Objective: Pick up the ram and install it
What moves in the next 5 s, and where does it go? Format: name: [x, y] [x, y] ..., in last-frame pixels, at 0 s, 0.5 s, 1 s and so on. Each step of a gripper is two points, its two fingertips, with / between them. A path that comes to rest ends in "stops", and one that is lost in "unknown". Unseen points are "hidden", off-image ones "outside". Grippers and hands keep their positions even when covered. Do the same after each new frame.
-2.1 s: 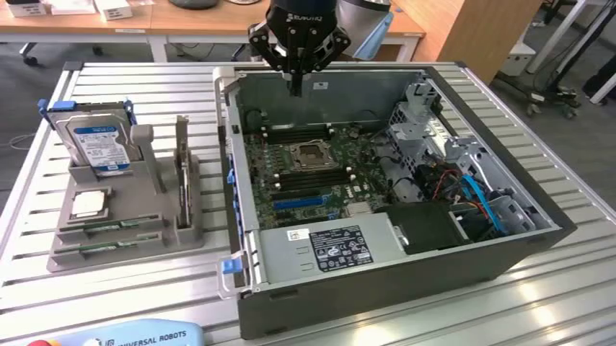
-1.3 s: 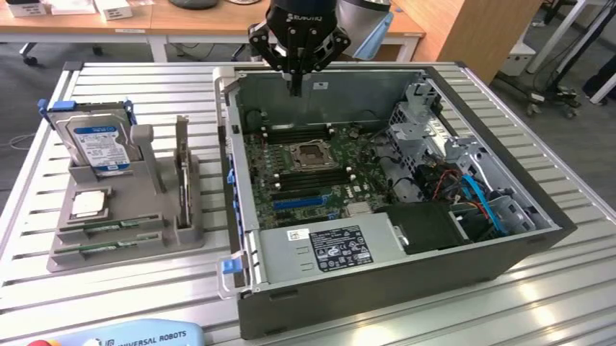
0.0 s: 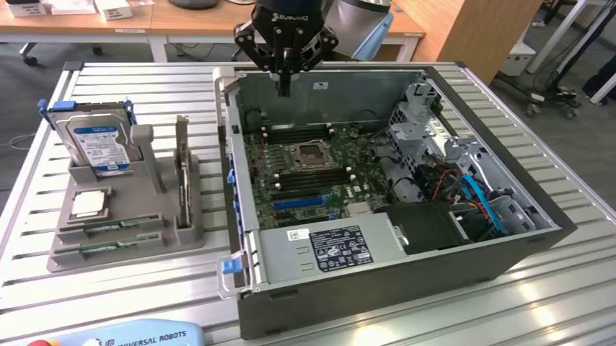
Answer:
black Robotiq gripper: [282, 96]/[288, 96] [276, 97]/[282, 97] [270, 97]/[275, 97] [263, 97]/[269, 97] [255, 97]/[261, 97] [248, 97]/[254, 97] [241, 98]/[246, 98] [233, 98]/[238, 98] [225, 99]/[231, 99] [217, 99]/[223, 99] [209, 100]/[214, 100]

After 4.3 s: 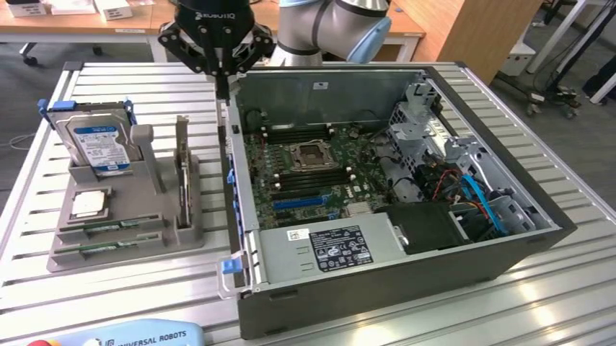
black Robotiq gripper: [220, 99]/[226, 99] [212, 100]/[218, 100] [202, 100]/[208, 100] [191, 101]/[197, 101] [180, 102]/[186, 102] [169, 102]/[175, 102] [157, 103]/[164, 103] [147, 104]/[153, 104] [138, 105]/[144, 105] [128, 106]/[134, 106] [115, 107]/[122, 107]

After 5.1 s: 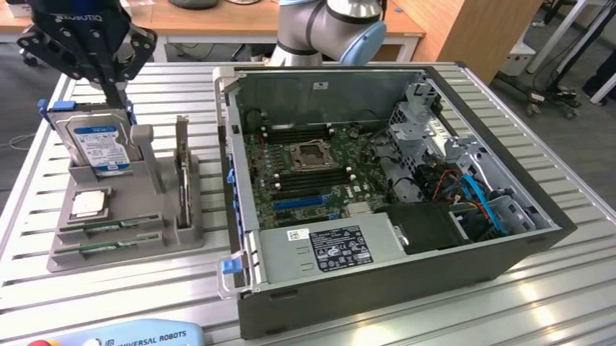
black Robotiq gripper: [113, 108]/[119, 108] [103, 108]/[110, 108] [93, 109]/[100, 109] [84, 110]/[90, 109] [79, 111]/[86, 110] [77, 112]/[84, 111] [76, 112]/[83, 111] [75, 114]/[82, 113] [74, 117]/[81, 116] [73, 120]/[79, 119] [71, 124]/[78, 123]

